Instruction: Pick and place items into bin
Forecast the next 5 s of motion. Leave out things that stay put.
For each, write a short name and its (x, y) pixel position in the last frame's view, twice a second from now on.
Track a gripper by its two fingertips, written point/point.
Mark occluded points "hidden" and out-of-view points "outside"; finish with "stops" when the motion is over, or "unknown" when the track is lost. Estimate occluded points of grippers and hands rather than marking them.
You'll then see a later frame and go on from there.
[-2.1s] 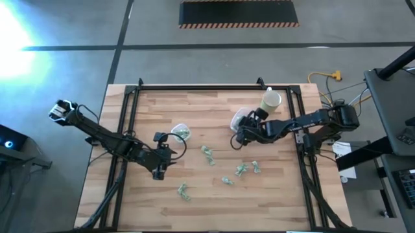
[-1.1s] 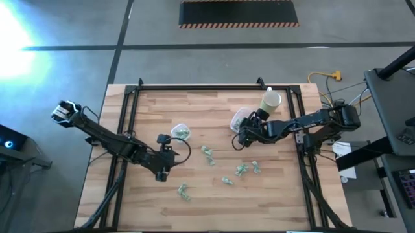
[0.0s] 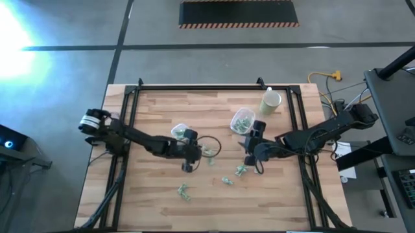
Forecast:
green wrapped candy: (206, 150) (206, 150) (206, 150) (207, 150) (202, 144) (188, 132) (182, 133) stops
robot's left gripper: (202, 147)/(201, 153) (204, 145)/(204, 151) (205, 147)/(205, 150) (204, 149)/(204, 149) (201, 142)/(201, 142) (185, 132)/(185, 132) (178, 132)/(178, 132) (178, 130)/(179, 135) stops
robot's right gripper: (239, 141)/(241, 135) (239, 141)/(240, 136) (239, 141)/(240, 136) (239, 140)/(240, 137) (239, 140)/(240, 137) (239, 140)/(240, 137) (239, 140)/(240, 137) (238, 151)/(238, 148) (242, 164)/(242, 160) (244, 165)/(244, 161) (245, 166)/(246, 163)

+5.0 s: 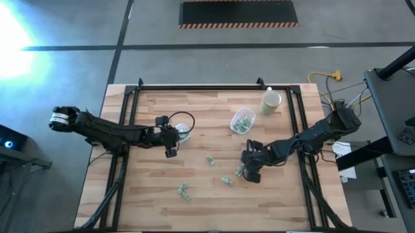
green wrapped candy: (241, 168) (242, 168) (241, 144) (241, 127) (242, 123) stops
robot's right gripper: (245, 166)/(246, 163) (245, 164)/(245, 164) (240, 144)/(240, 144) (247, 122)/(247, 122) (246, 123)/(248, 121) (243, 127)/(246, 123) (229, 164)/(228, 159) (242, 172)/(242, 168) (244, 171)/(245, 168) (244, 172)/(244, 168) (243, 173)/(243, 171)

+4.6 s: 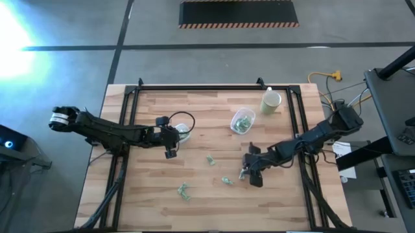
green wrapped candy: (243, 173) (241, 169) (238, 164) (240, 130) (240, 123) stops
robot's left gripper: (179, 132)/(180, 138) (179, 133)/(180, 138) (179, 133)/(180, 138) (179, 133)/(180, 138) (179, 133)/(180, 138) (179, 133)/(180, 139) (186, 134)/(188, 140) (202, 151)/(202, 155) (209, 155)/(208, 159) stops
robot's right gripper: (244, 173)/(244, 169) (243, 172)/(243, 172) (237, 163)/(237, 162) (243, 124)/(243, 124) (243, 123)/(244, 122) (242, 124)/(246, 119) (242, 128)/(245, 123) stops

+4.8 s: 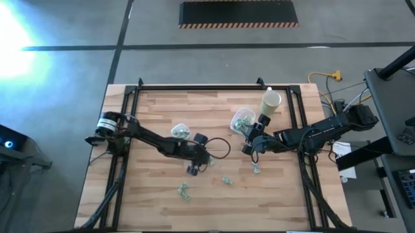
green wrapped candy: (211, 160) (203, 149) (195, 137) (188, 133) (184, 133) stops
robot's left gripper: (209, 154)/(208, 158) (208, 155)/(208, 155) (196, 137)/(196, 137) (179, 128)/(179, 128) (178, 131)/(178, 132) (179, 127)/(181, 133) stops
robot's right gripper: (242, 130)/(244, 126) (242, 131)/(244, 127) (243, 131)/(245, 127) (243, 131)/(245, 128) (243, 131)/(244, 128) (241, 141)/(241, 138) (250, 160)/(251, 158) (256, 161)/(257, 160) (254, 165)/(255, 164) stops

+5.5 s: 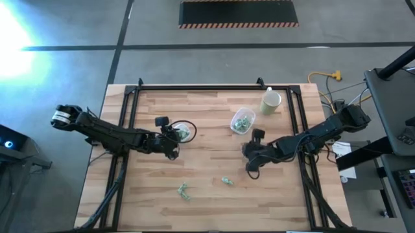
green wrapped candy: (182, 188) (182, 188) (182, 188) (182, 188) (182, 188) (182, 188) (182, 188) (182, 188) (182, 187) (182, 176) (182, 144)
robot's left gripper: (179, 129)/(181, 135) (180, 129)/(181, 135) (180, 129)/(181, 135) (180, 129)/(181, 135) (182, 142)/(182, 148) (179, 172)/(178, 178) (183, 186)/(181, 192) (183, 186)/(181, 192) (180, 189)/(180, 190) (181, 179)/(181, 179) (180, 144)/(180, 144)
robot's right gripper: (243, 148)/(243, 148) (248, 118)/(248, 118) (245, 116)/(245, 116) (243, 119)/(246, 116) (234, 137)/(236, 131) (234, 151)/(234, 146) stops

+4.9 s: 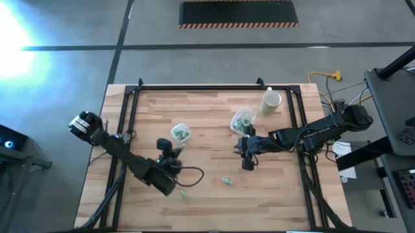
green wrapped candy: (182, 147) (183, 135) stops
green wrapped candy: (228, 181) (228, 181) (228, 181) (228, 181) (228, 181) (228, 181) (228, 181) (226, 179) (224, 175) (236, 126) (239, 121)
robot's left gripper: (181, 149)/(181, 150) (176, 130)/(176, 130) (179, 131)/(179, 131) (180, 130)/(180, 134) (178, 138)/(179, 143) (177, 143)/(178, 148) stops
robot's right gripper: (234, 152)/(234, 148) (234, 151)/(234, 148) (234, 151)/(234, 148) (234, 152)/(234, 148) (232, 167)/(232, 163) (228, 179)/(228, 176) (227, 186)/(226, 180) (228, 181)/(228, 179) (225, 172)/(225, 172) (234, 134)/(234, 134) (243, 122)/(243, 121)

